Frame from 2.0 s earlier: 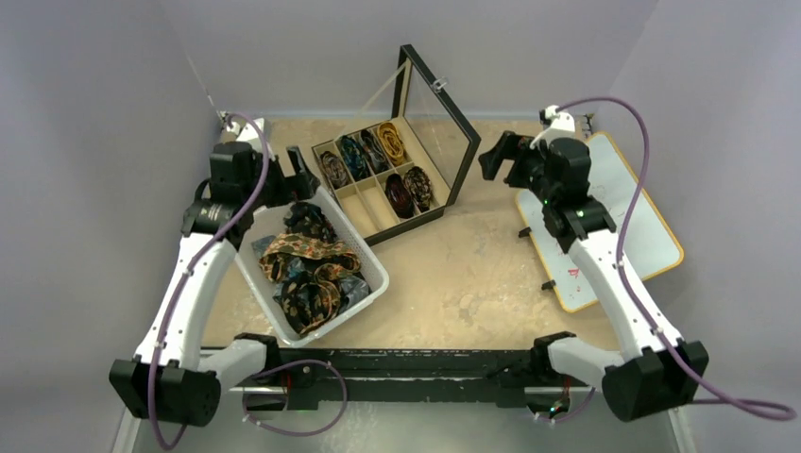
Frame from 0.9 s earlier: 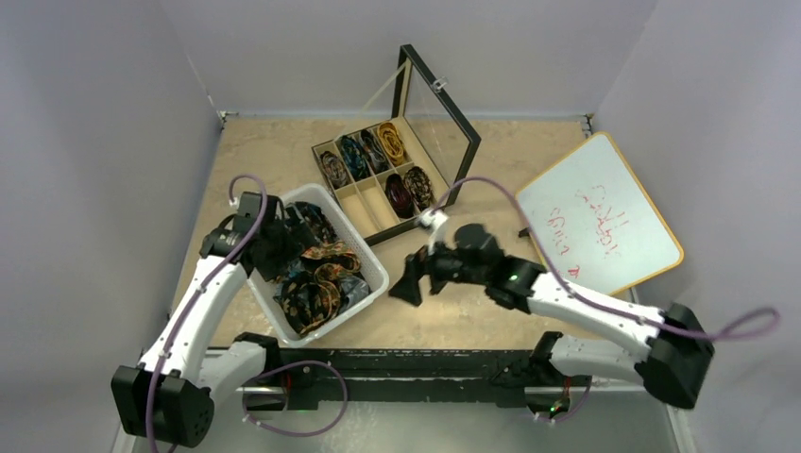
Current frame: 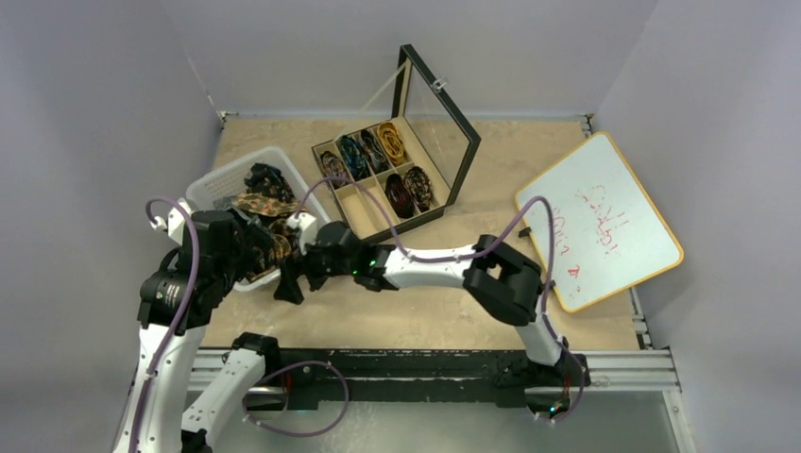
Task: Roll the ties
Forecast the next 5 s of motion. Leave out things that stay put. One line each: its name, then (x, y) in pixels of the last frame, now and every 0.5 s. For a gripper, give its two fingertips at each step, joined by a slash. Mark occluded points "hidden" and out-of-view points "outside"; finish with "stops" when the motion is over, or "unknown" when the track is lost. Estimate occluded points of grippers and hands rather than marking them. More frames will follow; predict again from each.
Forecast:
black tie box with glass lid: (399, 158) (399, 158) (399, 158) (399, 158) (412, 159) (421, 156) (429, 148) (439, 134) (437, 135) (433, 142) (432, 148)
robot's left gripper: (237, 268)/(268, 233) (298, 256)/(330, 237) (313, 255)/(344, 241) (321, 256)/(349, 245) (346, 255)/(372, 249) (376, 247)/(405, 240) (388, 221)/(417, 214) (402, 204)/(426, 202) (403, 203)/(420, 202) (389, 209)/(401, 209) (380, 214)/(389, 215)
robot's right gripper: (277, 292)/(297, 270) (349, 204)/(379, 189) (355, 222)/(382, 207) (404, 169)/(439, 161) (444, 150)/(479, 148) (445, 144)/(482, 140) (450, 167)/(486, 164) (457, 179)/(492, 178) (435, 197)/(466, 195) (424, 197)/(455, 194) (424, 156)/(458, 154)

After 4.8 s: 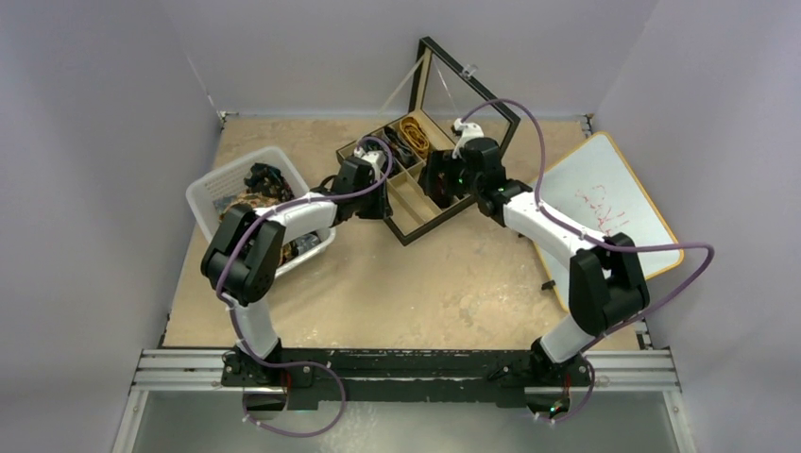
white plastic basket: (259, 218) (259, 218) (259, 218) (259, 218) (259, 218) (270, 206) (282, 195) (280, 192) (275, 181) (272, 171) (272, 171)
black tie box with glass lid: (431, 146) (435, 151) (443, 151) (452, 150) stops
orange and green patterned tie: (264, 220) (264, 220) (264, 220) (264, 220) (264, 220) (273, 210) (282, 201) (283, 200) (279, 190) stops
robot's left gripper: (383, 214)/(391, 214) (382, 213)/(390, 215) (397, 205)/(410, 211) (362, 216)/(391, 216) (293, 194)/(321, 176) (307, 165)/(329, 150) (302, 161)/(326, 148) (313, 242)/(336, 230) (301, 239)/(328, 224) (287, 195)/(317, 185) (271, 187)/(296, 177)
robot's right gripper: (421, 180)/(453, 177) (434, 144)/(469, 145) (435, 148)/(470, 148) (413, 164)/(443, 159) (392, 190)/(420, 182) (395, 193)/(422, 185) (390, 203)/(416, 196) (403, 197)/(430, 195) (407, 199)/(435, 198) (416, 194)/(445, 192) (414, 201)/(443, 197)

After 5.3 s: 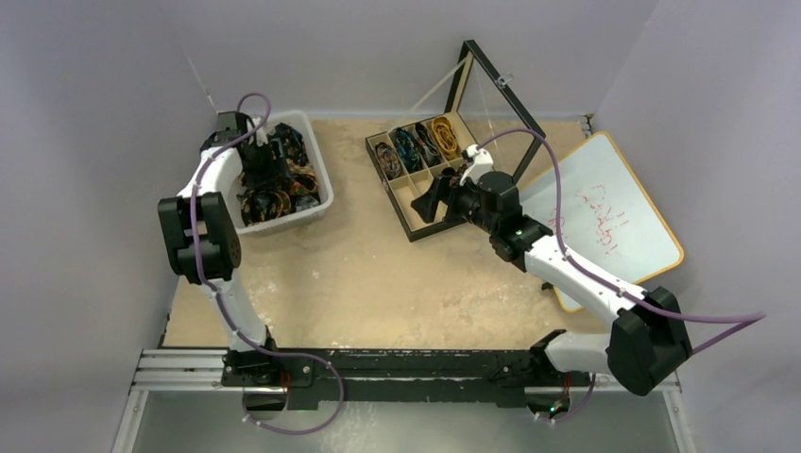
orange and green patterned tie: (275, 188) (275, 188) (275, 178) (312, 207) (349, 237) (373, 257) (373, 257) (373, 257) (378, 257) (395, 260) (416, 267)
robot's left gripper: (274, 186)/(294, 179) (282, 188)/(289, 186) (286, 169)/(288, 169) (362, 187)/(363, 187) (430, 282)/(431, 283) (408, 296)/(429, 304) (321, 263)/(350, 249) (323, 251)/(347, 237) (340, 233)/(350, 229) (356, 214)/(358, 214) (449, 254)/(450, 255)
robot's right gripper: (414, 202)/(442, 198) (411, 208)/(439, 204) (407, 207)/(434, 204) (411, 197)/(437, 196) (434, 196)/(463, 199) (432, 220)/(463, 221) (380, 227)/(405, 219) (375, 224)/(400, 217) (380, 227)/(406, 220) (389, 224)/(417, 219) (467, 180)/(496, 194)

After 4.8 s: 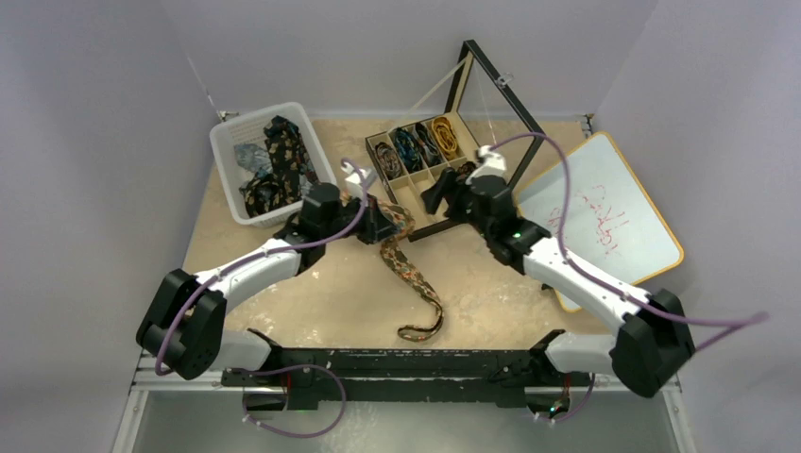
orange and green patterned tie: (405, 262) (427, 273) (449, 284) (461, 289) (455, 281) (449, 274) (448, 270) (446, 283) stops
robot's left gripper: (400, 228)/(401, 229) (464, 283)/(479, 300) (399, 304)/(427, 312) (382, 330)/(414, 325) (404, 332)/(414, 329) (385, 303)/(388, 302) (345, 289)/(348, 288) (319, 319)/(347, 300) (318, 305)/(349, 287) (323, 299)/(346, 274) (327, 320)/(345, 289)
robot's right gripper: (423, 194)/(453, 199) (480, 199)/(510, 215) (457, 247)/(486, 260) (452, 252)/(480, 261) (457, 258)/(471, 261) (460, 238)/(463, 239) (485, 234)/(498, 249) (479, 232)/(502, 251) (459, 255)/(487, 267) (460, 252)/(489, 266) (464, 247)/(492, 263)

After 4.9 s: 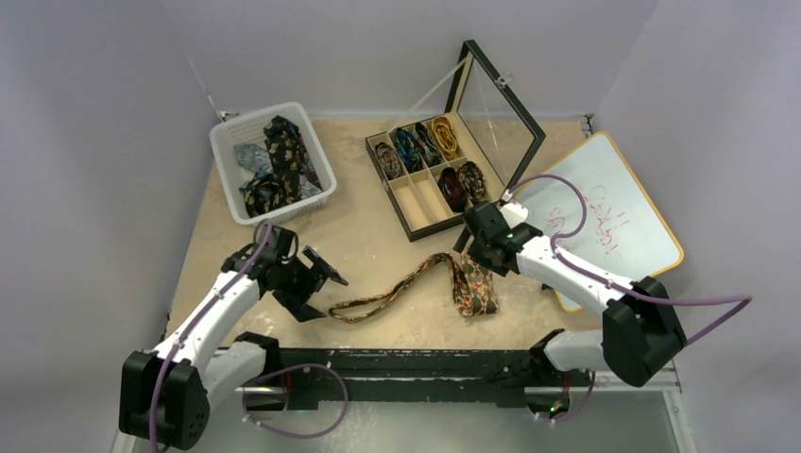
orange and green patterned tie: (446, 283) (446, 283) (446, 283) (439, 281) (427, 278) (416, 276) (408, 276) (401, 276) (405, 273) (418, 275) (427, 274)
robot's left gripper: (326, 313)/(346, 283) (333, 320)/(347, 292) (343, 315)/(346, 308) (337, 291)/(338, 289) (313, 222)/(315, 221) (306, 281)/(308, 279) (277, 286)/(296, 259) (266, 274)/(291, 242) (287, 270)/(314, 244) (304, 281)/(328, 255) (306, 279)/(330, 253)
robot's right gripper: (463, 248)/(492, 263) (464, 246)/(492, 261) (462, 260)/(490, 271) (476, 257)/(477, 257) (502, 206)/(502, 207) (505, 234)/(515, 248) (505, 222)/(521, 241) (493, 248)/(510, 258) (506, 220)/(507, 220) (516, 228)/(523, 237) (552, 207)/(562, 227)

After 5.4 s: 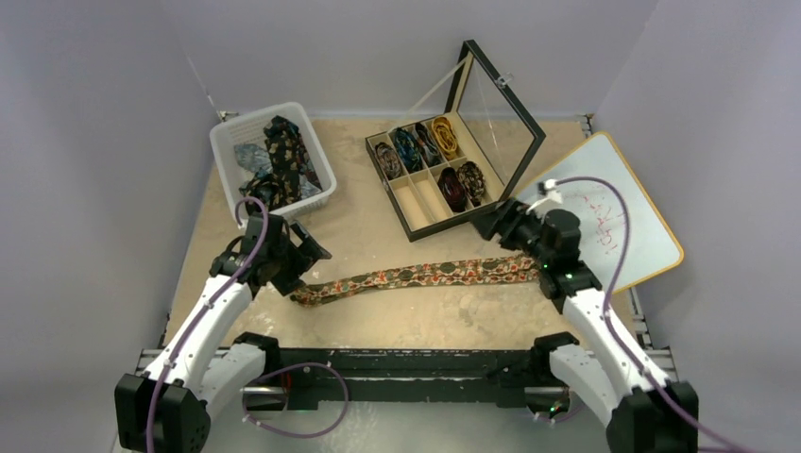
robot's left gripper: (305, 280)/(329, 255) (294, 287)/(320, 260) (283, 296)/(306, 265) (283, 298)/(307, 268) (292, 291)/(318, 264) (303, 280)/(324, 262) (305, 283)/(320, 270) (305, 274)/(307, 273) (292, 267)/(294, 265) (275, 279)/(294, 256) (287, 260)/(307, 239)
robot's right gripper: (471, 218)/(491, 223) (379, 288)/(393, 268) (340, 293)/(343, 264) (339, 302)/(338, 277) (362, 279)/(364, 269) (355, 278)/(358, 265) (355, 274)/(359, 259) (366, 251)/(377, 237) (434, 241)/(450, 244) (467, 243)/(484, 254) (478, 240)/(494, 252)

